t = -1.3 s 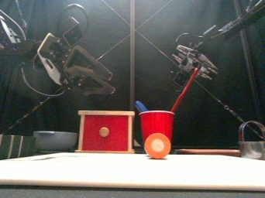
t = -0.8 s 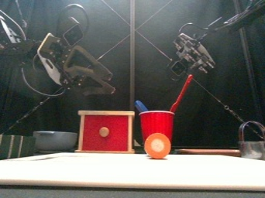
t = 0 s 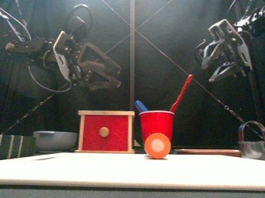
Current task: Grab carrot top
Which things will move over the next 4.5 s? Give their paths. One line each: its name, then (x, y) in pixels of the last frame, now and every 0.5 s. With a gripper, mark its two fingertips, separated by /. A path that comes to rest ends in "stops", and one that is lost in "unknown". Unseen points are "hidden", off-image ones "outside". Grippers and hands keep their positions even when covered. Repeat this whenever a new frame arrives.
left gripper: (120, 71)/(120, 85) (136, 73)/(129, 90) (150, 84)/(136, 105) (157, 107)/(139, 128) (162, 122)/(141, 144) (170, 128)/(142, 153) (175, 132)/(149, 155) (178, 137)/(155, 156) (174, 143)/(155, 153) (170, 143)/(153, 149)
right gripper: (203, 67)/(210, 81) (192, 75)/(196, 81) (190, 85)/(193, 87) (199, 97)/(203, 99) (205, 104)/(209, 107) (207, 106)/(212, 109) (208, 107)/(213, 110) (210, 109)/(214, 111) (212, 111)/(217, 114) (212, 112)/(217, 114)

